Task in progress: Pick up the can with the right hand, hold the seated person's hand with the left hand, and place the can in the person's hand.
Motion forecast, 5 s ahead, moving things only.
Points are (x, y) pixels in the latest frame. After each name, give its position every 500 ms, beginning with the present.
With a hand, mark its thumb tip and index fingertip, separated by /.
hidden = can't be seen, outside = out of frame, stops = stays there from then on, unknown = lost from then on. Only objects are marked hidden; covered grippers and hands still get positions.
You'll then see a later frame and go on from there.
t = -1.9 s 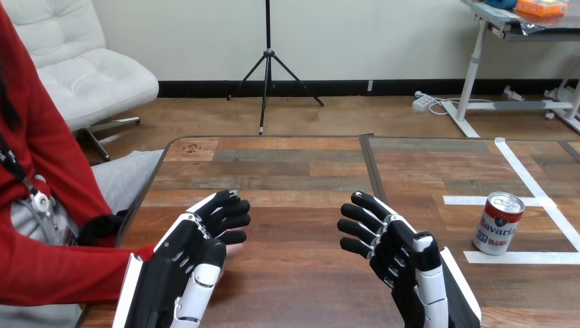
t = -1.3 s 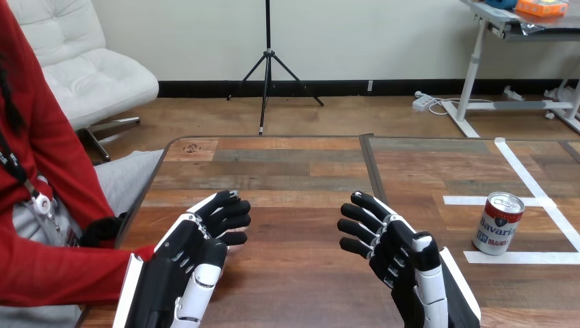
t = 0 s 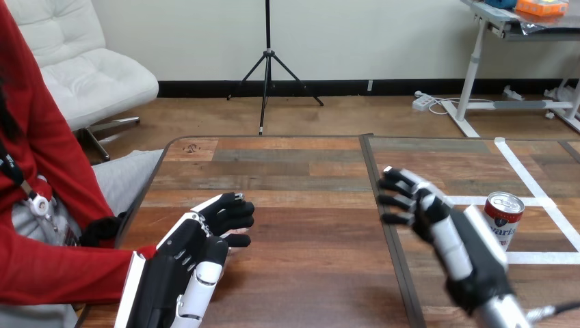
right robot hand: (423, 195)/(384, 171) (437, 171)/(407, 150) (450, 148)/(430, 129) (462, 128)/(448, 112) (485, 111)/(473, 97) (498, 113)/(492, 101) (508, 119)/(510, 110) (508, 132)/(521, 123) (493, 155)/(523, 143) (479, 182)/(520, 163) (469, 202)/(517, 176)

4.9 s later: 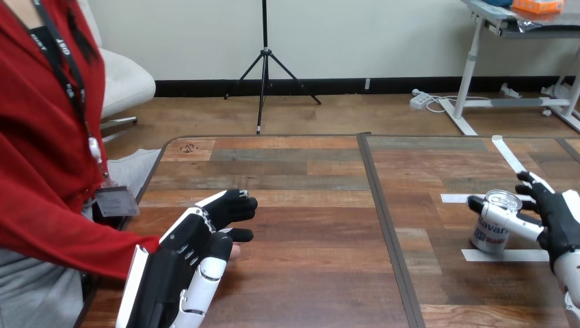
right robot hand: (469, 200)/(517, 175) (466, 207)/(516, 179) (463, 217)/(513, 185) (462, 217)/(510, 185) (462, 224)/(506, 188) (466, 229)/(506, 192) (468, 231)/(506, 194) (470, 229)/(507, 195) (469, 228)/(507, 195) (468, 227)/(506, 195) (463, 227)/(503, 195)

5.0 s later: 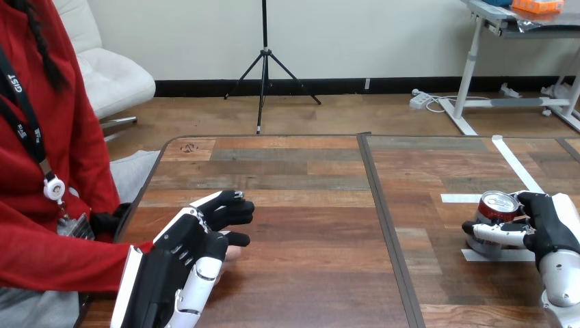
red and silver drink can: (492, 224) (492, 225) (491, 226) (490, 226) (487, 225) (484, 223) (482, 221) (475, 216) (465, 210) (450, 200) (440, 183)
left robot hand: (219, 234)/(242, 194) (219, 234)/(242, 194) (219, 234)/(242, 194) (219, 234)/(242, 194) (219, 234)/(242, 194) (219, 234)/(242, 194) (219, 234)/(241, 193) (220, 234)/(243, 195) (220, 234)/(244, 196) (217, 234)/(239, 197) (203, 223)/(223, 189)
right robot hand: (463, 227)/(503, 195) (463, 226)/(502, 195) (462, 225)/(502, 196) (459, 225)/(500, 195) (456, 223)/(497, 194) (454, 221)/(494, 192) (451, 219)/(489, 189) (444, 215)/(480, 184) (432, 211)/(468, 178) (418, 204)/(450, 167) (410, 188)/(437, 150)

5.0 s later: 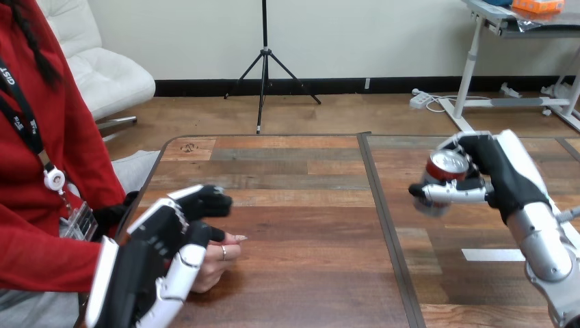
red and silver drink can: (440, 183) (432, 165) (431, 162) (431, 171) stops
left robot hand: (203, 223)/(223, 189) (200, 217)/(207, 180) (213, 227)/(192, 167) (224, 246)/(181, 147) (223, 247)/(176, 133) (223, 252)/(184, 138) (222, 269)/(195, 160) (219, 285)/(204, 188) (213, 292)/(207, 203) (206, 295)/(202, 209) (202, 298)/(199, 215)
right robot hand: (410, 188)/(437, 150) (401, 173)/(425, 130) (400, 172)/(422, 127) (400, 180)/(421, 137) stops

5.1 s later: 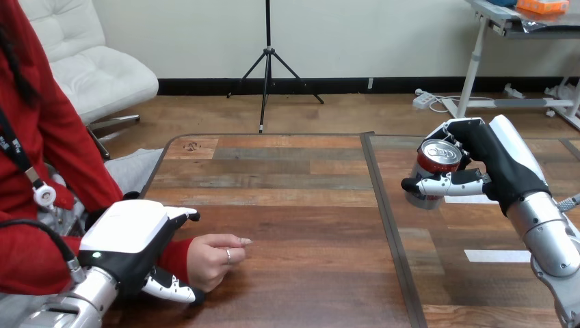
red and silver drink can: (433, 174) (433, 174) (432, 173) (432, 173) (432, 173) (432, 173) (432, 173) (432, 172) (432, 172) (432, 173) (421, 176)
left robot hand: (202, 298)/(198, 217) (202, 297)/(200, 213) (201, 297)/(203, 211) (199, 296)/(201, 215) (194, 290)/(198, 223) (191, 283)/(197, 228) (194, 281)/(196, 229) (196, 281)/(195, 230) stops
person's hand with a ring: (251, 241)/(245, 253) (256, 242)/(249, 254) (262, 241)/(255, 252) (271, 244)/(263, 255) (277, 248)/(268, 257) (279, 248)/(270, 256) (279, 246)/(270, 254) stops

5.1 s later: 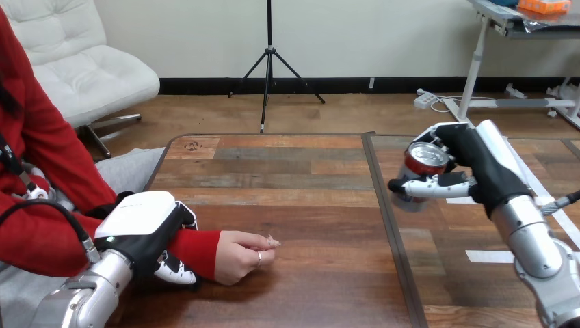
red and silver drink can: (419, 177) (405, 183) (393, 191) (383, 201) (373, 212) (364, 216) (357, 216) (350, 211) (339, 203) (326, 192) (313, 180)
left robot hand: (199, 284)/(195, 230) (198, 285)/(193, 232) (198, 284)/(193, 231) (200, 278)/(195, 225) (203, 271)/(197, 219) (204, 267)/(199, 215) (207, 264)/(200, 213) (208, 262)/(201, 211) (211, 256)/(202, 205) (214, 251)/(204, 199) (217, 245)/(206, 194)
right robot hand: (390, 185)/(410, 145) (377, 191)/(397, 151) (365, 199)/(386, 158) (355, 208)/(376, 169) (345, 218)/(365, 179) (336, 222)/(357, 184) (330, 221)/(350, 185) (322, 216)/(343, 179) (312, 210)/(332, 171) (299, 199)/(319, 159) (285, 189)/(305, 146)
person's hand with a ring: (279, 243)/(273, 253) (278, 244)/(274, 253) (277, 240)/(280, 254) (278, 228)/(292, 255) (278, 215)/(305, 256) (278, 209)/(312, 257) (279, 207)/(315, 254) (278, 205)/(316, 252) (278, 198)/(317, 244) (278, 190)/(319, 233) (277, 181)/(322, 222)

